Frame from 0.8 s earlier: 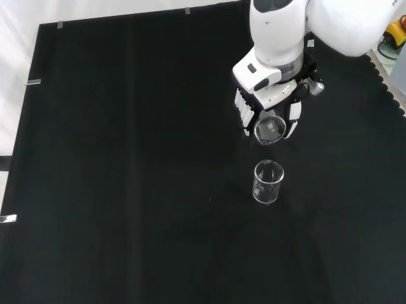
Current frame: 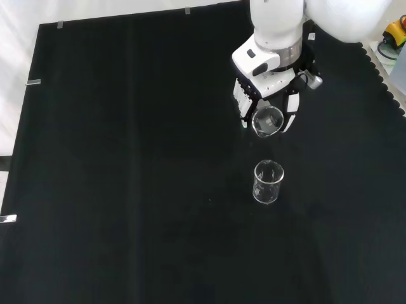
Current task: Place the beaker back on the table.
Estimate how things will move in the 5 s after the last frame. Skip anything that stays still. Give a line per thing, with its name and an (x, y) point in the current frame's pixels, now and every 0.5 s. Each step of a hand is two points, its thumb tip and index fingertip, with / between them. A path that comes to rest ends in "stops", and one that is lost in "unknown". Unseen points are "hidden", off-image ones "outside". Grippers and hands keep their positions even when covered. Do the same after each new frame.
clear glass beaker: (267, 120) (264, 115) (261, 112) (259, 112) (259, 114) (261, 121) (262, 127) (261, 132) (260, 136) (257, 140) (255, 142)
white and black robot hand: (282, 132)/(246, 127) (279, 129)/(244, 122) (275, 127)/(241, 118) (273, 128)/(239, 118) (273, 131)/(240, 120) (275, 137)/(242, 127) (276, 142)/(243, 132) (275, 146)/(243, 136) (274, 150)/(242, 140) (271, 154)/(239, 144) (268, 156)/(237, 145)

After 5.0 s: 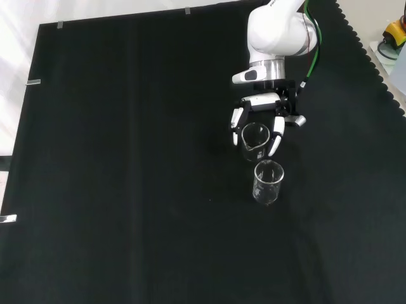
white and black robot hand: (268, 156)/(237, 145) (267, 157)/(236, 145) (266, 156)/(235, 145) (266, 157)/(235, 145) (267, 158)/(236, 146) (270, 158)/(242, 148) (267, 155)/(238, 147) (267, 155)/(234, 147) (267, 155)/(231, 148) (269, 155)/(228, 148) (271, 150)/(227, 142)

